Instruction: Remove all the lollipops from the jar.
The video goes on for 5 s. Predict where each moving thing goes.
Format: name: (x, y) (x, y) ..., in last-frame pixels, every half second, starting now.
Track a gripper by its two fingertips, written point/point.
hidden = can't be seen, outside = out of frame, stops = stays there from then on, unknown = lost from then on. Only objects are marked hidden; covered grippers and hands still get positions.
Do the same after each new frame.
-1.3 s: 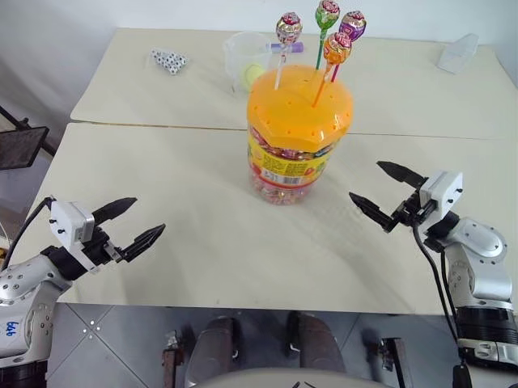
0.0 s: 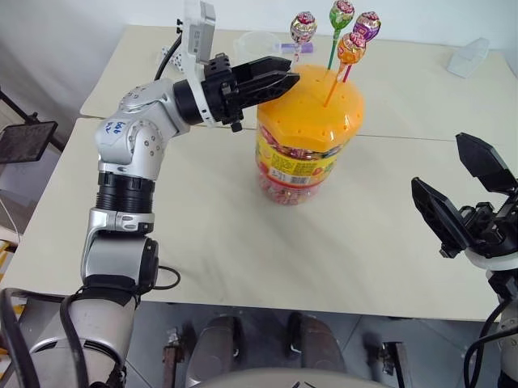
pink lollipop with white stick: (299, 47) (190, 75) (156, 189) (144, 221) (141, 223) (140, 225) (140, 225) (140, 226) (143, 224) (141, 225) (138, 226)
orange lollipop: (344, 66) (331, 66) (341, 66) (338, 66) (340, 60) (344, 53) (418, 170) (411, 211) (407, 213) (405, 212) (402, 209)
purple lollipop: (362, 44) (348, 43) (357, 42) (354, 41) (352, 40) (352, 40) (344, 40) (342, 40) (352, 42) (386, 90) (425, 151)
green lollipop: (339, 32) (324, 32) (335, 32) (331, 32) (329, 32) (329, 32) (325, 31) (323, 31) (331, 31) (328, 31) (321, 31)
left gripper: (291, 61)/(299, 77) (198, 87)/(201, 92) (154, 191)/(160, 197) (133, 145)/(148, 168) (142, 118)/(155, 148) (159, 105)/(167, 141) (194, 152)/(198, 198) (186, 145)/(194, 188) (152, 110)/(165, 143) (165, 123)/(176, 158) (189, 148)/(197, 188)
right gripper: (457, 134)/(414, 179) (375, 154)/(350, 220) (348, 181)/(340, 241) (367, 107)/(344, 161) (348, 81)/(330, 113) (318, 74)/(312, 79) (414, 178)/(408, 183) (419, 204)/(409, 221) (362, 81)/(345, 105) (382, 98)/(368, 116) (423, 158)/(414, 168)

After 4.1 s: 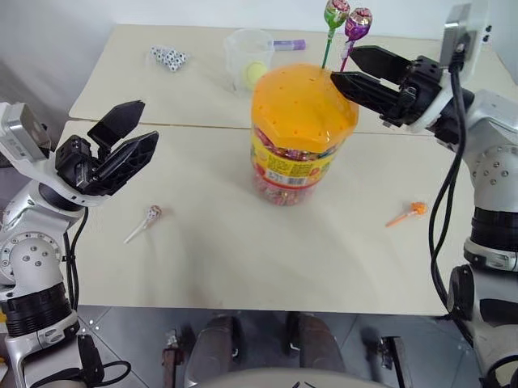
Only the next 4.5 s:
pink lollipop with white stick: (143, 223) (140, 225) (138, 227) (136, 228) (138, 226) (136, 227) (135, 227) (136, 227) (134, 229) (133, 230)
orange lollipop: (407, 213) (404, 211) (401, 209) (399, 208) (401, 209) (400, 209) (399, 208) (400, 209) (391, 205) (386, 202)
purple lollipop: (355, 42) (393, 102) (432, 163) (459, 212) (457, 216) (452, 217) hidden (455, 218) (451, 215) (449, 213)
green lollipop: (333, 32) (327, 31) (320, 31) (317, 31) (322, 31) (318, 30) (341, 30) (437, 58) (415, 138) (402, 188)
left gripper: (145, 103)/(159, 133) (169, 128)/(180, 164) (194, 153)/(201, 194) (202, 162)/(208, 204) (170, 132)/(180, 164) (151, 113)/(165, 138) (158, 115)/(172, 144) (190, 145)/(202, 184) (189, 162)/(203, 199) (176, 167)/(195, 198)
right gripper: (349, 51)/(330, 75) (390, 110)/(377, 127) (432, 170)/(424, 178) (448, 196)/(443, 203) (384, 92)/(369, 113) (324, 32)/(304, 59) (326, 40)/(321, 46) (426, 66)/(419, 72) (427, 127)/(408, 146) (415, 137)/(384, 179)

